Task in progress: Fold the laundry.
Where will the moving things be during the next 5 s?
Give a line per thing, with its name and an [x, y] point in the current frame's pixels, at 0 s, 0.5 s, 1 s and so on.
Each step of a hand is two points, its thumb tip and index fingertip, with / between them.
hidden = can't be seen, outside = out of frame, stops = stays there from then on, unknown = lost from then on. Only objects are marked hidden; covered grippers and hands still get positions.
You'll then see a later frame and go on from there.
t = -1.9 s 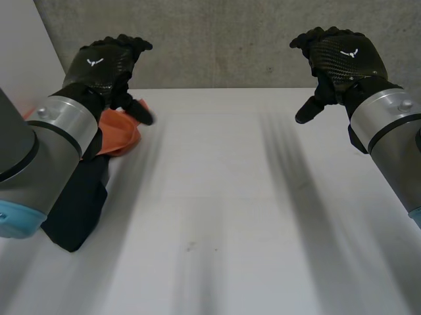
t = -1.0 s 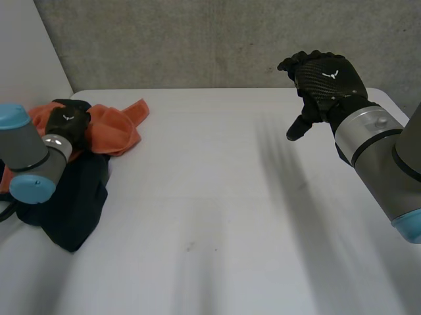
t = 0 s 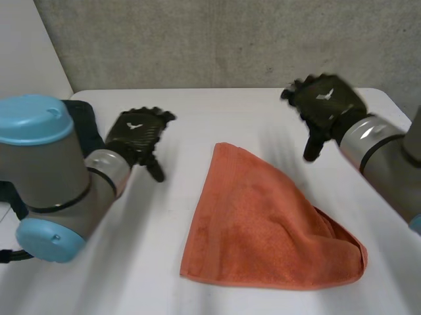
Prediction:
orange towel: [262, 226] [262, 226] [262, 226] [262, 226] [262, 223] [260, 209] [245, 177] [227, 59] [229, 107] [231, 156] [233, 162]
dark cloth: [55, 175] [55, 161] [55, 162] [54, 173] stops
left robot hand: [161, 180]/[174, 118] [91, 181]/[95, 150] [86, 177]/[93, 146] [167, 218]/[193, 165] [228, 244]/[255, 206] [200, 175]/[219, 132] [178, 122]/[191, 85] [117, 5]/[115, 0] [126, 100]/[131, 78] [136, 194]/[146, 156] [135, 195]/[146, 156]
right robot hand: [308, 159]/[282, 96] [298, 199]/[268, 141] [305, 210]/[276, 153] [334, 213]/[303, 157] [358, 240]/[322, 184] [361, 227]/[327, 170] [328, 204]/[302, 156] [342, 17]/[337, 0] [327, 101]/[316, 77] [312, 185]/[295, 153] [315, 206]/[292, 171]

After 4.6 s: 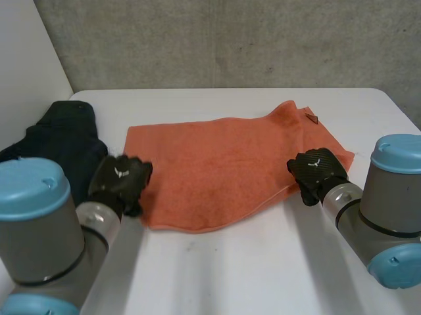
orange towel: [232, 165] [234, 161] [236, 156] [233, 171] [238, 174] [238, 173] [244, 171] [249, 183] [249, 177] [249, 177] [255, 177]
left robot hand: [137, 213]/[149, 172] [134, 190]/[145, 152] [131, 167]/[141, 133] [126, 181]/[140, 146] [125, 196]/[140, 160] [123, 196]/[138, 161] [122, 188]/[135, 152] [133, 189]/[146, 156] [137, 189]/[150, 158] [134, 193]/[147, 163] [137, 170]/[151, 142]
right robot hand: [309, 202]/[291, 169] [316, 207]/[292, 172] [323, 211]/[293, 175] [317, 213]/[281, 159] [337, 189]/[303, 150] [345, 192]/[323, 163] [386, 172]/[374, 163] [372, 208]/[359, 193] [373, 214]/[353, 182] [377, 195]/[360, 174] [382, 161]/[366, 142]

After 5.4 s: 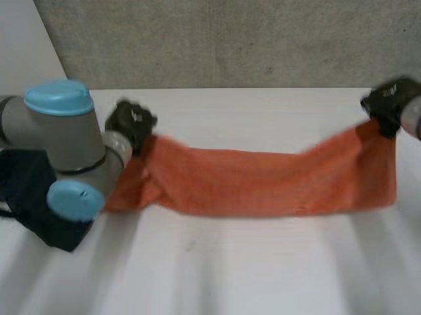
orange towel: [260, 178] [245, 160] [234, 148] [234, 158] [234, 158] [236, 157] stops
left robot hand: [140, 151]/[153, 125] [137, 166]/[151, 137] [132, 184]/[146, 149] [125, 206]/[135, 162] [135, 201]/[133, 162] [126, 193]/[127, 160] [116, 185]/[120, 158] [118, 161]/[125, 131] [123, 134]/[133, 96] [122, 117]/[134, 77] [112, 118]/[123, 79]
right robot hand: [387, 134]/[371, 117] [376, 145]/[364, 129] [369, 160]/[360, 145] [376, 186]/[366, 171] [373, 189]/[363, 170] [369, 194]/[356, 160] [365, 199]/[350, 150] [318, 192]/[312, 142] [261, 183]/[267, 135] [250, 184]/[256, 139] [310, 201]/[298, 157]

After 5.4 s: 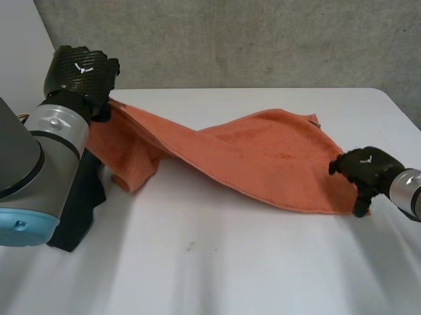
orange towel: [234, 156] [234, 155] [234, 154] [235, 159] [245, 176] [253, 180] [242, 144] [237, 126] [256, 182] [257, 171] [255, 167]
left robot hand: [104, 119]/[114, 81] [103, 122]/[114, 85] [103, 125]/[113, 89] [103, 143]/[116, 107] [105, 183]/[125, 150] [113, 209]/[138, 177] [128, 169]/[145, 137] [140, 149]/[152, 118] [141, 205]/[157, 181] [151, 150]/[159, 132] [158, 116]/[164, 68]
right robot hand: [358, 214]/[331, 171] [356, 208]/[335, 177] [354, 203]/[339, 183] [375, 187]/[360, 170] [402, 190]/[392, 171] [407, 195]/[404, 171] [372, 154]/[365, 133] [355, 134]/[343, 116] [405, 196]/[387, 178] [369, 146]/[360, 131] [377, 114]/[370, 62]

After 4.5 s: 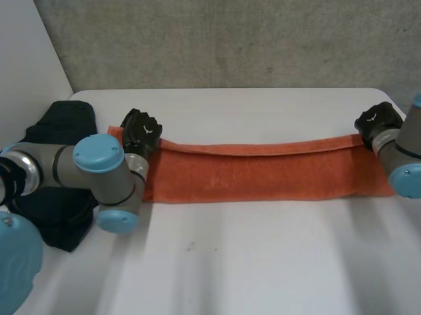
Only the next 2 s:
orange towel: [257, 171] [255, 167] [255, 168] [284, 174] [274, 177]
left robot hand: [151, 150]/[159, 132] [158, 116]/[164, 68] [153, 161]/[163, 102] [151, 179]/[161, 115] [150, 177]/[160, 112]
right robot hand: [369, 146]/[360, 131] [377, 114]/[370, 62] [379, 174]/[368, 139] outside [243, 164]/[213, 141]

